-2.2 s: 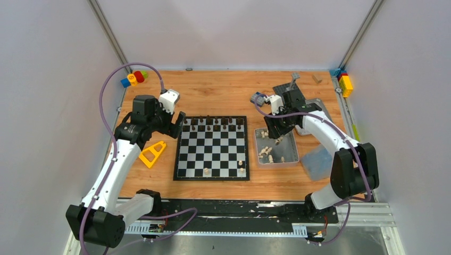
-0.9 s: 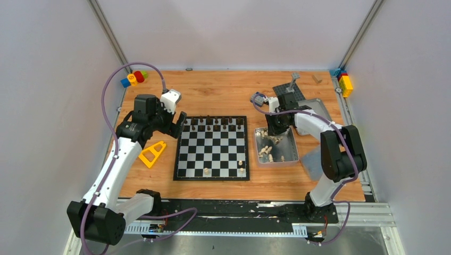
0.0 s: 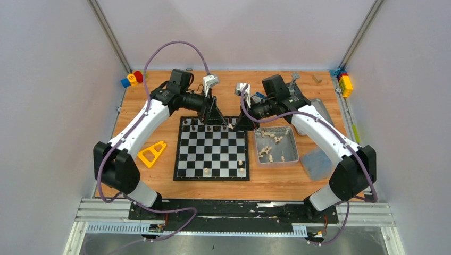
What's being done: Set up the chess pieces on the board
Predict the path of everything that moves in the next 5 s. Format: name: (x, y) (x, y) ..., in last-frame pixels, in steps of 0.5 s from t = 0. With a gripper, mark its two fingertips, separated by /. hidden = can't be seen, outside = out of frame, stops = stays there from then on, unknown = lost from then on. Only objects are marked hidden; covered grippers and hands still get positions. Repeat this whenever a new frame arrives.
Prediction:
white pawn: (230, 126) (230, 125) (230, 125) (230, 122) (231, 108) (234, 109) (234, 110) (234, 111) (235, 113) (236, 116) (227, 139)
robot's left gripper: (223, 116)/(227, 124) (230, 121)/(231, 123) (232, 123)/(232, 123) (228, 119)/(228, 119) (229, 105)/(229, 105) (232, 107)/(232, 107) (233, 108)/(233, 108) (233, 108)/(233, 108) (233, 108)/(233, 108) (218, 106)/(226, 114) (171, 100)/(188, 108)
robot's right gripper: (234, 129)/(234, 128) (232, 127)/(232, 125) (232, 126)/(232, 125) (245, 107)/(249, 100) (240, 112)/(240, 109) (237, 112)/(236, 110) (235, 111)/(235, 110) (234, 111)/(234, 110) (234, 111)/(234, 111) (238, 114)/(239, 114) (229, 142)/(229, 141)

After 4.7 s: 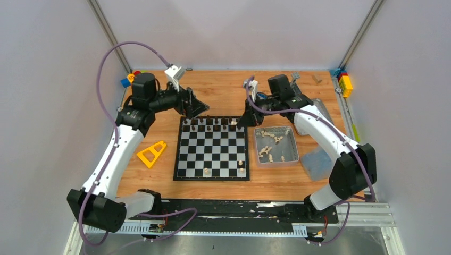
white pawn: (234, 123) (225, 149) (230, 159) (232, 163) stops
robot's left gripper: (196, 97)/(208, 106) (164, 103)/(182, 109) (163, 104)/(181, 111) (161, 104)/(179, 110) (160, 104)/(179, 110) (160, 104)/(178, 110) (159, 104)/(178, 110) (163, 105)/(181, 112) (166, 108)/(183, 115) stops
robot's right gripper: (237, 125)/(237, 124) (231, 151)/(231, 149) (234, 159)/(235, 157) (236, 164)/(237, 163) (235, 164)/(236, 162) (234, 166)/(235, 160) (233, 162)/(235, 153) (264, 133)/(270, 128) (271, 138)/(277, 134) stops

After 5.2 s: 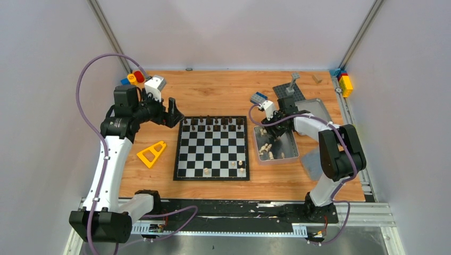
tall white chess piece: (268, 132) (270, 132) (266, 129) (242, 123) (233, 126) (234, 126) (234, 125) (235, 126) (238, 128) (240, 125) (240, 124)
robot's left gripper: (166, 108)/(183, 115) (167, 108)/(183, 115) (179, 108)/(192, 117) (219, 114)/(226, 122) (232, 119)/(236, 122) (234, 121)/(236, 123) (234, 121)/(236, 123) (234, 122)/(235, 123) (234, 127)/(234, 127) (236, 122)/(236, 122) (237, 121)/(237, 121)
robot's right gripper: (269, 136)/(273, 132) (271, 135)/(272, 133) (273, 135)/(275, 134) (242, 127)/(243, 125) (236, 129)/(237, 127) (236, 127)/(237, 125) (237, 127)/(237, 125) (237, 127)/(237, 125) (246, 115)/(250, 108) (244, 125)/(245, 120) (243, 124)/(242, 121)

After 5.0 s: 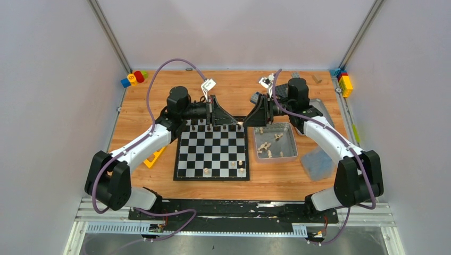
tall white chess piece: (240, 124) (239, 124) (238, 122) (235, 123) (223, 138) (217, 162) (217, 169) stops
robot's left gripper: (237, 121)/(237, 121) (237, 122)/(237, 122) (235, 122)/(236, 124) (227, 123)/(233, 132) (173, 106)/(190, 114) (144, 114)/(162, 113) (144, 115)/(162, 113) (145, 115)/(163, 113) (145, 115)/(162, 113) (145, 115)/(162, 113) (152, 114)/(167, 113)
robot's right gripper: (243, 124)/(242, 121) (241, 125)/(241, 123) (242, 122)/(242, 121) (243, 118)/(243, 117) (227, 137)/(228, 135) (220, 160)/(220, 158) (219, 168)/(219, 165) (217, 169)/(218, 167) (217, 170)/(217, 167) (215, 172)/(216, 161) (243, 139)/(249, 130)

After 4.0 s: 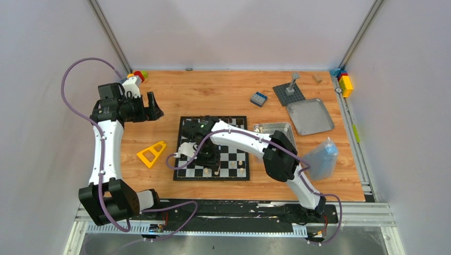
robot's left gripper: (145, 115)/(162, 113) (145, 115)/(162, 113) (153, 114)/(168, 113) (159, 115)/(172, 116) (159, 116)/(172, 117) (159, 116)/(172, 117) (159, 116)/(173, 117) (159, 116)/(173, 117) (183, 116)/(194, 123) (209, 111)/(217, 121) (220, 122)/(226, 128)
robot's right gripper: (217, 170)/(217, 167) (215, 172)/(216, 161) (247, 136)/(253, 127) (271, 137)/(278, 133) (273, 137)/(278, 135) (273, 138)/(280, 135) (277, 143)/(285, 139) (278, 143)/(280, 142) (260, 123)/(261, 122) (235, 131)/(235, 130) (237, 131)/(238, 129)

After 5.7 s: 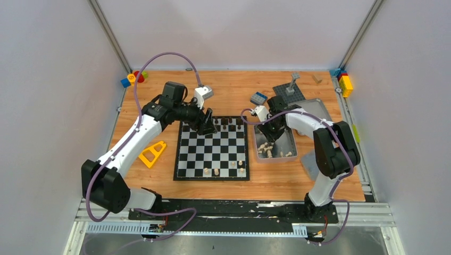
robot's left gripper: (209, 121)/(217, 131) (208, 121)/(216, 131) (208, 121)/(216, 131) (208, 121)/(216, 132) (207, 121)/(216, 132) (214, 125)/(219, 135) (226, 129)/(227, 132) (228, 129)/(229, 130) (228, 128)/(229, 130) (229, 129)/(229, 129) (228, 118)/(228, 118)
robot's right gripper: (269, 142)/(272, 138) (261, 137)/(268, 131) (259, 133)/(264, 131) (260, 130)/(262, 129) (265, 133)/(266, 131) (241, 141)/(242, 139) (229, 131)/(229, 129) (228, 132)/(228, 130) (229, 134)/(229, 132) (229, 134)/(231, 130) (238, 117)/(240, 111)

